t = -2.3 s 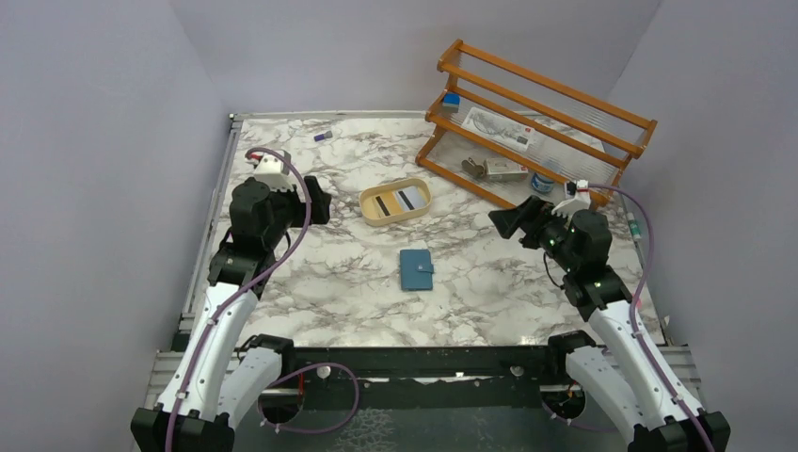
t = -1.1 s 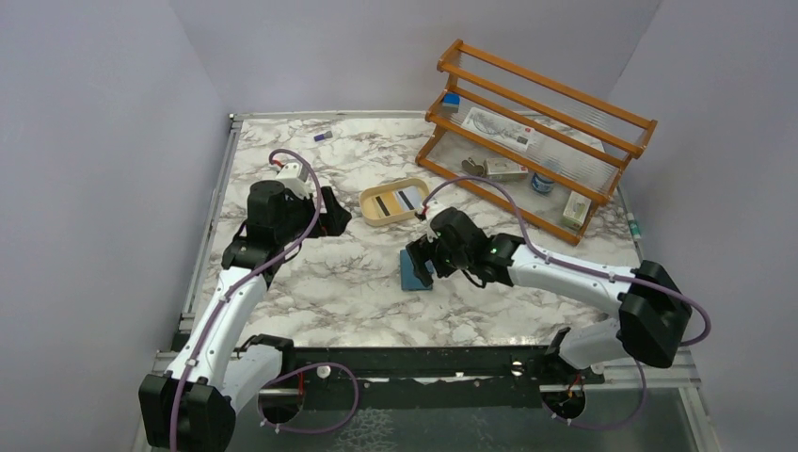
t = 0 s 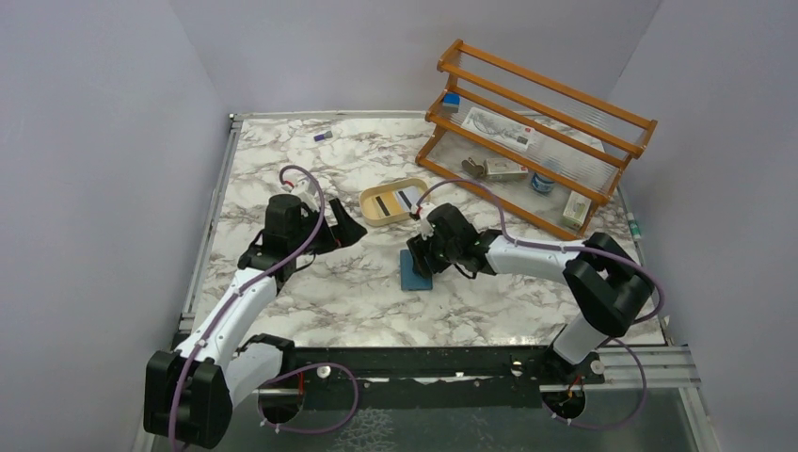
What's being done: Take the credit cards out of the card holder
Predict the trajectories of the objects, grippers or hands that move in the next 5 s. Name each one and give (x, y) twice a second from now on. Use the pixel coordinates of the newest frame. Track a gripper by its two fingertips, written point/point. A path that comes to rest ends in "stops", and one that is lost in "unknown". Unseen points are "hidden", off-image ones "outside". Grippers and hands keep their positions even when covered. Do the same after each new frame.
robot's left gripper: (339, 237)/(366, 230) (359, 254)/(387, 247) (382, 263)/(408, 258) (394, 260)/(414, 256) (399, 258)/(406, 256) (403, 255)/(403, 255) stops
robot's right gripper: (414, 269)/(429, 258) (415, 272)/(429, 262) (413, 270)/(426, 262) (413, 270)/(425, 263) (414, 270)/(425, 263) (416, 268)/(425, 263) (425, 268)/(433, 263) (427, 267)/(433, 264) (440, 261)/(440, 261) (436, 269)/(446, 264) (417, 274)/(429, 263)

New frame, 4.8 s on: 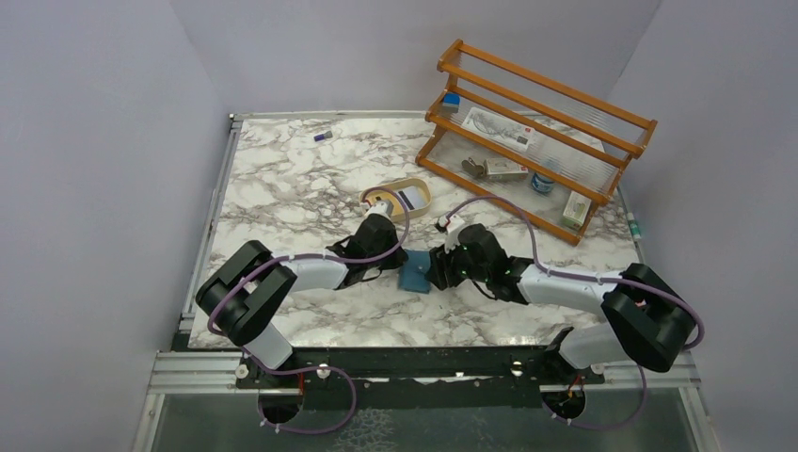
robot's right gripper: (426, 275)/(437, 267) (418, 272)/(431, 261) (421, 269)/(428, 263) (423, 262)/(423, 262) (436, 258)/(436, 258) (433, 260)/(453, 253) (416, 269)/(441, 256) (413, 267)/(442, 258) (427, 265)/(448, 261) (445, 267)/(445, 267) (454, 266)/(454, 266)

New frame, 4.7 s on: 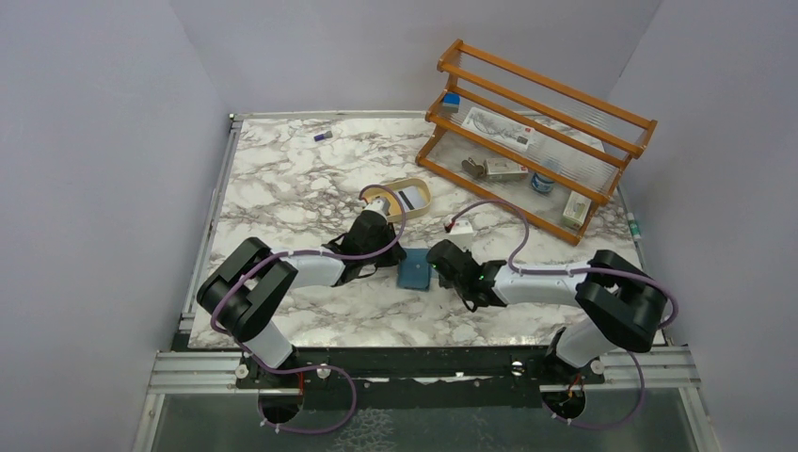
teal card holder: (415, 268) (430, 268) (440, 263) (441, 262) (441, 262) (443, 262) (440, 261) (438, 262) (438, 263) (443, 266) (444, 266)
robot's left gripper: (400, 254)/(404, 253) (397, 255)/(408, 254) (402, 257)/(413, 256) (420, 258)/(429, 259) (424, 252)/(433, 253) (424, 255)/(433, 255) (425, 255)/(435, 255) (424, 259)/(435, 259) (428, 266)/(428, 266) stops
robot's right gripper: (447, 267)/(447, 267) (457, 261)/(457, 261) (459, 244)/(459, 244) (457, 247)/(457, 247) (458, 246)/(458, 246) (458, 245)/(458, 245) (457, 243)/(457, 243) (457, 243)/(457, 243) (459, 249)/(459, 249) (449, 244)/(482, 239) (429, 254)/(457, 245)

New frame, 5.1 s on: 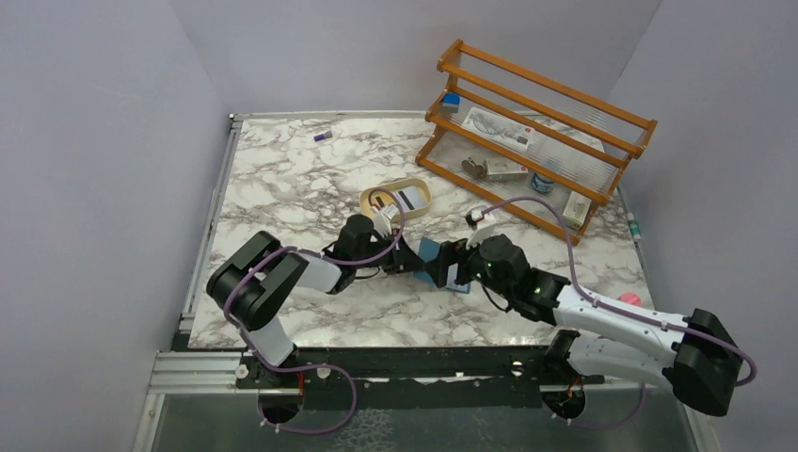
teal card holder: (444, 266) (440, 256) (439, 254) (439, 250) (443, 244) (443, 246) (444, 248) (443, 252) (440, 256) (439, 260) (436, 261)
robot's left gripper: (428, 265)/(428, 265) (426, 257)/(426, 257) (426, 255)/(426, 255) (427, 254)/(427, 254) (430, 246)/(430, 246) (431, 251)/(431, 251) (433, 251)/(433, 251) (432, 256)/(432, 256) (431, 271)/(431, 271) stops
robot's right gripper: (426, 262)/(453, 252) (439, 258)/(452, 257) (432, 261)/(438, 258) (429, 265)/(432, 265) (433, 261)/(435, 256) (432, 266)/(436, 261) (430, 265)/(436, 261) (430, 266)/(436, 262) (423, 257)/(428, 251) (423, 262)/(427, 254) (412, 264)/(420, 251)

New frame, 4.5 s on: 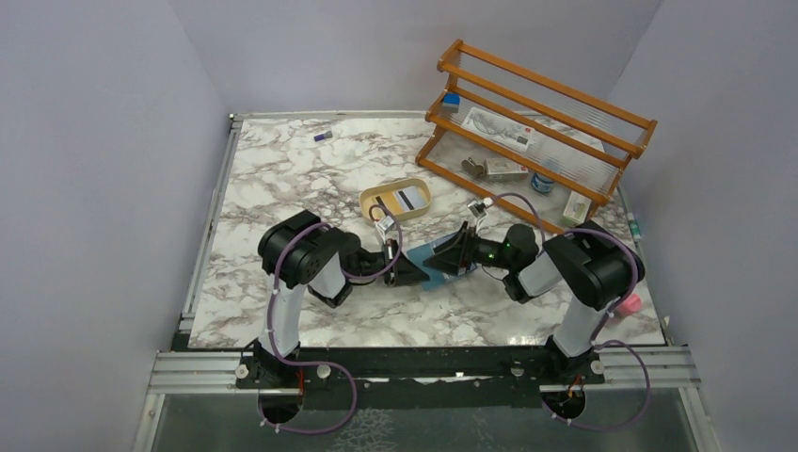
teal card holder: (439, 260) (436, 261) (433, 263) (429, 261) (429, 264) (431, 269) (432, 284) (435, 280) (439, 276) stops
robot's left gripper: (429, 274)/(429, 274) (425, 271)/(425, 271) (421, 274)/(421, 274) (419, 276)/(419, 276) (419, 277)/(419, 277) (419, 277)/(419, 277) (424, 258)/(425, 261) (413, 267)/(415, 265) (411, 256)/(413, 256) stops
robot's right gripper: (423, 262)/(427, 254) (412, 264)/(420, 251) (413, 271)/(420, 259) (416, 272)/(420, 262) (416, 279)/(419, 270) (412, 282)/(415, 273) (408, 301)/(411, 294) (414, 290)/(418, 284) stops

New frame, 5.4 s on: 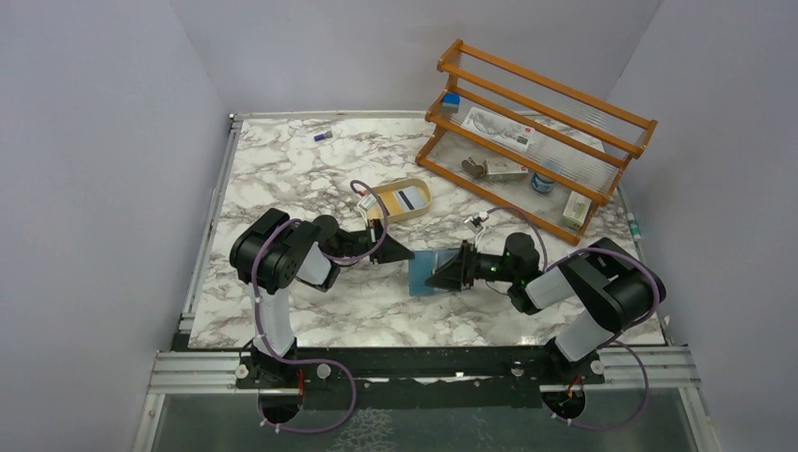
teal card holder: (439, 272) (439, 272) (435, 274) (431, 274) (425, 273) (420, 273) (415, 272) (411, 267) stops
robot's left gripper: (414, 252)/(414, 252) (415, 252)/(415, 252) (418, 245)/(418, 245) (416, 243)/(416, 243) (415, 238)/(415, 238) (411, 237)/(411, 237) (403, 234)/(403, 234) (393, 232)/(393, 232) stops
robot's right gripper: (426, 281)/(429, 276) (425, 280)/(428, 275) (417, 280)/(419, 276) (413, 265)/(421, 269) (406, 262)/(413, 269) (404, 261)/(410, 271) (399, 256)/(405, 263) (394, 248)/(399, 256) (385, 242)/(389, 252) stops

